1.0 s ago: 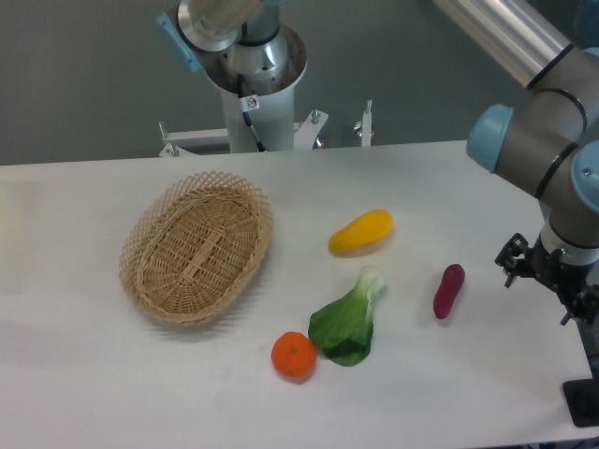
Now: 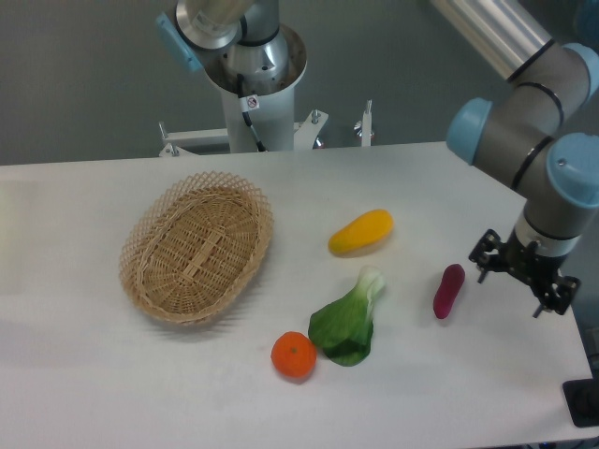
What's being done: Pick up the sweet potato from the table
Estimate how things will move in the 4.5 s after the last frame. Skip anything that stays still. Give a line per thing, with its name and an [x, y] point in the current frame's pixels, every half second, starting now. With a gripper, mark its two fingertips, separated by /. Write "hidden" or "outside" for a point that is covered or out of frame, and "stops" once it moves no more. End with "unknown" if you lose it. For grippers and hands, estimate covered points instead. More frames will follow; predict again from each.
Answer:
purple sweet potato: [448, 291] [448, 291] [448, 291] [448, 291] [448, 291] [455, 290] [465, 284] [492, 288] [513, 293] [533, 297]
gripper: [541, 314]/[489, 282] [502, 308]/[455, 278] [478, 307]/[435, 278] [471, 315]/[428, 287] [466, 315]/[425, 288] [459, 304]/[447, 297] [468, 296]/[456, 288] [496, 299]/[483, 290] [532, 303]/[517, 295] [543, 311]/[528, 302]

